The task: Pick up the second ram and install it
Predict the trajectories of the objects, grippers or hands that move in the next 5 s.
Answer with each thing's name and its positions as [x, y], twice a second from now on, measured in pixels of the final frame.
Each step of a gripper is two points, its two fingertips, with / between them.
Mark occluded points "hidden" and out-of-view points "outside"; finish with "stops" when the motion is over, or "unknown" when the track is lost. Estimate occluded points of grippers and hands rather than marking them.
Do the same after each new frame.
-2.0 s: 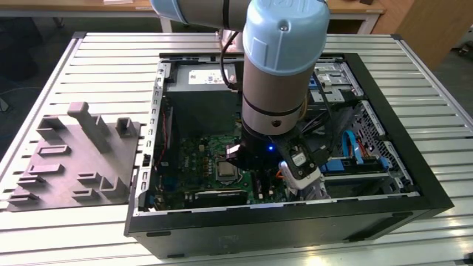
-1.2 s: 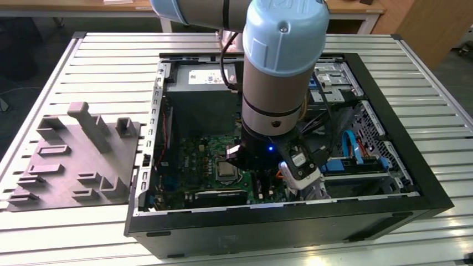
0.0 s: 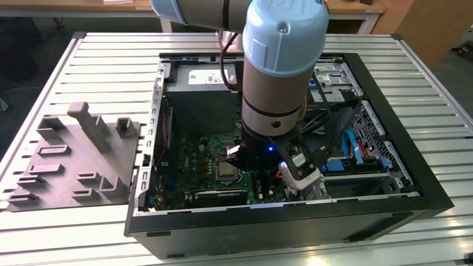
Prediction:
gripper: [261, 180]/[261, 180] [261, 180]/[261, 180] [261, 180]/[261, 180] [261, 180]/[261, 180] [261, 180]/[261, 180] [261, 180]/[261, 180] [261, 179]/[261, 179] [262, 174]/[262, 174] [264, 169]/[264, 169] [264, 166]/[264, 166] [264, 162]/[263, 162]

